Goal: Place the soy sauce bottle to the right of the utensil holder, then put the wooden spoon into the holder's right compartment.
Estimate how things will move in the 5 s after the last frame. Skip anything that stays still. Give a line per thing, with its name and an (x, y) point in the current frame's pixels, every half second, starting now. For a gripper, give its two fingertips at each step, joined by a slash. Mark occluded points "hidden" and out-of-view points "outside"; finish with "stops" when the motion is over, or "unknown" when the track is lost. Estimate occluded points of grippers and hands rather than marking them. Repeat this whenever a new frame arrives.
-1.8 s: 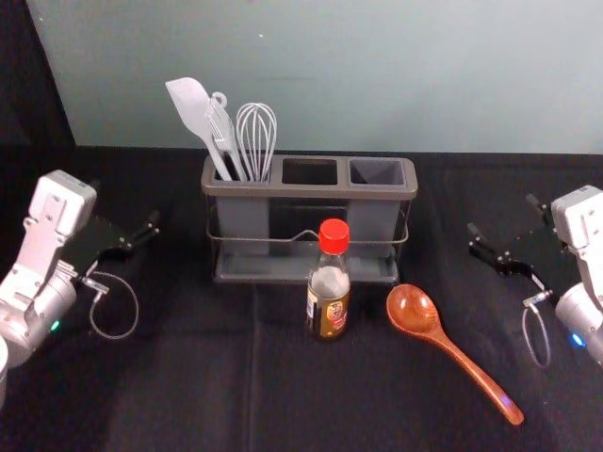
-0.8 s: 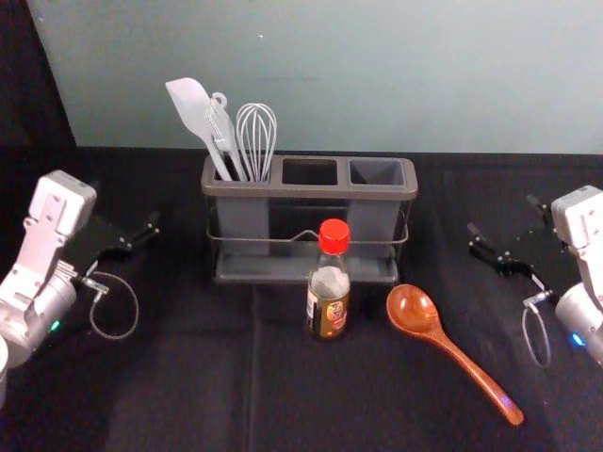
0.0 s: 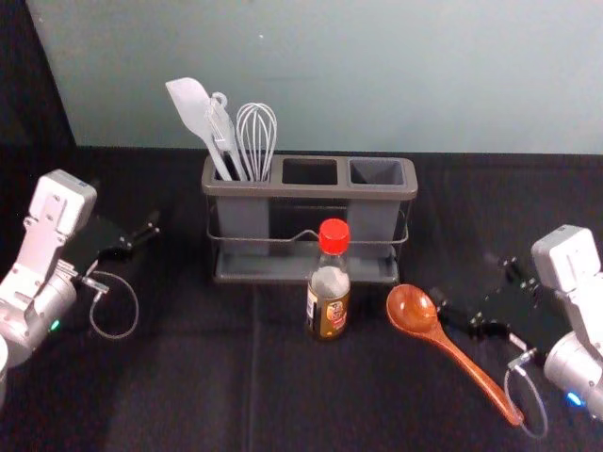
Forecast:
wooden spoon: (450, 348) (450, 348) (450, 348) (450, 348) (450, 348) (450, 348) (450, 348) (450, 348) (456, 332) (466, 305) (477, 277)
robot's right gripper: (436, 295)/(486, 261) (402, 328)/(447, 291) (396, 330)/(439, 294) (396, 331)/(440, 294) (398, 338)/(441, 301) (396, 336)/(438, 301) (388, 329)/(430, 296) (384, 328)/(426, 295) (387, 325)/(422, 298) (395, 324)/(431, 294) (405, 276)/(446, 241)

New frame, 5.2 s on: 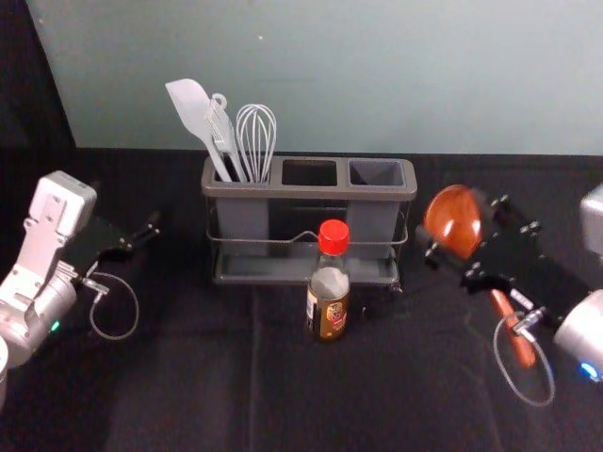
wooden spoon: (481, 266) (488, 247) (488, 247) (468, 224) (409, 140) (393, 120) (378, 101) (366, 93) (371, 135) (372, 155) (366, 173)
robot's right gripper: (422, 233)/(469, 198) (435, 210)/(487, 175) (435, 211)/(486, 176) (413, 189)/(462, 154) (358, 105)/(403, 69) (335, 41)/(384, 2) (322, 28)/outside (329, 52)/(377, 25) (338, 89)/(384, 67) (341, 99)/(385, 79) (339, 96)/(393, 73)

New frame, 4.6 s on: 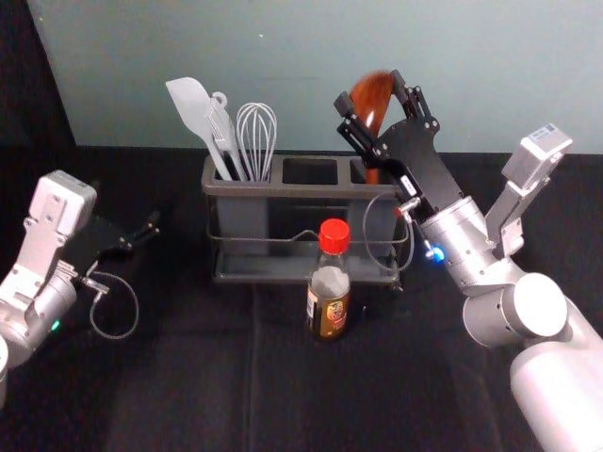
wooden spoon: (372, 158) (365, 176) stops
robot's right gripper: (339, 100)/(386, 79) (340, 95)/(394, 72) (355, 95)/(413, 66) (378, 148)/(432, 116) (371, 216)/(419, 182) (342, 263)/(385, 223) (321, 256)/(362, 214) (299, 245)/(340, 204) (294, 248)/(335, 205) (296, 247)/(337, 205) (299, 237)/(331, 205)

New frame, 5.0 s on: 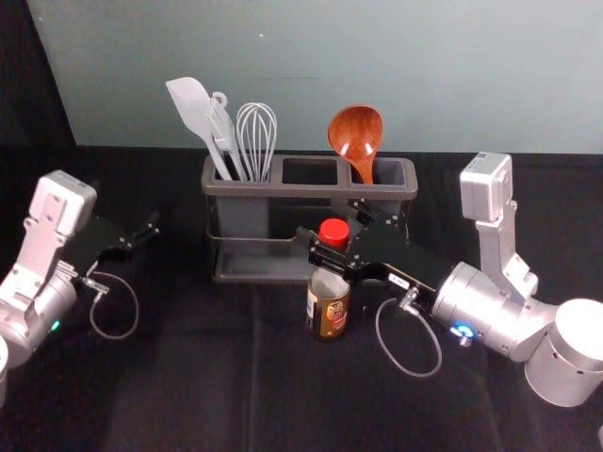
soy sauce bottle with red cap: (329, 282) (334, 278) (338, 268) (360, 264) (425, 253) (466, 239) (460, 220) (449, 213) (440, 215) (437, 220) (434, 220)
robot's right gripper: (299, 237)/(331, 205) (309, 228)/(325, 213) (312, 218)/(328, 202) (334, 211)/(352, 195) (414, 195)/(433, 181) (465, 174)/(484, 164) (454, 157)/(474, 150) (443, 151)/(462, 145) (434, 154)/(452, 148) (430, 157)/(452, 150) (426, 137)/(473, 122)

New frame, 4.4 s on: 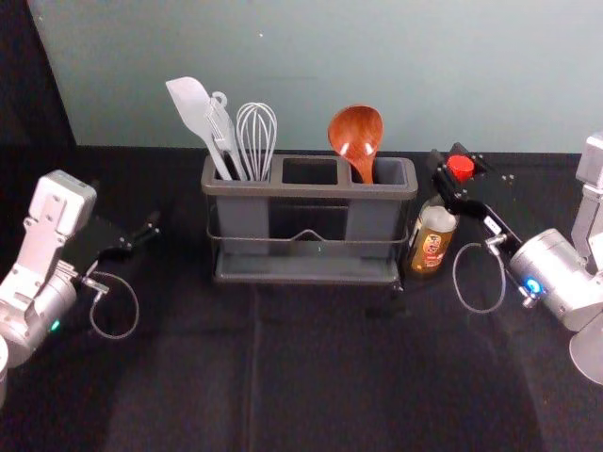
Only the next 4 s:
robot's right gripper: (432, 158)/(450, 152) (427, 140)/(469, 127) (428, 133)/(478, 117) (448, 115)/(502, 98) (525, 107)/(590, 92) (522, 154)/(586, 137) (502, 188)/(561, 168) (501, 197)/(560, 178) (500, 197)/(559, 178)

